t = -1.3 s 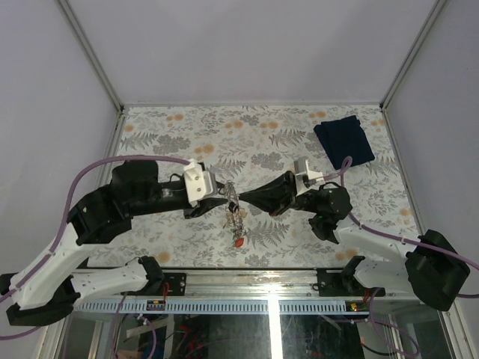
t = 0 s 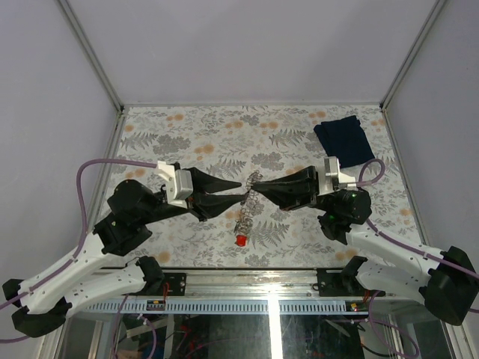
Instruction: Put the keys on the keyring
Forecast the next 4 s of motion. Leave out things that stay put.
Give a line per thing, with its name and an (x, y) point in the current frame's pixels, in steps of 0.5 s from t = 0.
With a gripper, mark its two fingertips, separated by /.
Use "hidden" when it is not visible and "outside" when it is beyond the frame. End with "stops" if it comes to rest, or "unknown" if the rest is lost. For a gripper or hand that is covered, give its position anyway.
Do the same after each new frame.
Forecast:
large metal keyring disc: (248, 203) (254, 201) (256, 199) (264, 208) (272, 215) (268, 213) (252, 202) stops
key with red tag: (241, 239) (251, 239) (255, 233) (258, 236) (264, 238) (255, 236) (242, 227) stops
key with green tag: hidden hidden hidden hidden (276, 240) (269, 239) (256, 228) stops
robot's left gripper: (244, 186)/(246, 195) (249, 187)/(250, 193) (247, 177)/(251, 186) (227, 154)/(234, 160) (217, 154)/(225, 159) (213, 159)/(222, 165) (200, 161)/(211, 166) (178, 163)/(198, 164) (165, 160)/(190, 159)
robot's right gripper: (252, 184)/(252, 184) (253, 185)/(253, 185) (254, 182)/(254, 182) (267, 195)/(267, 195) (275, 202)/(275, 202) (256, 195)/(256, 195) (238, 185)/(240, 183) (252, 177)/(271, 166) (296, 175)/(322, 165)

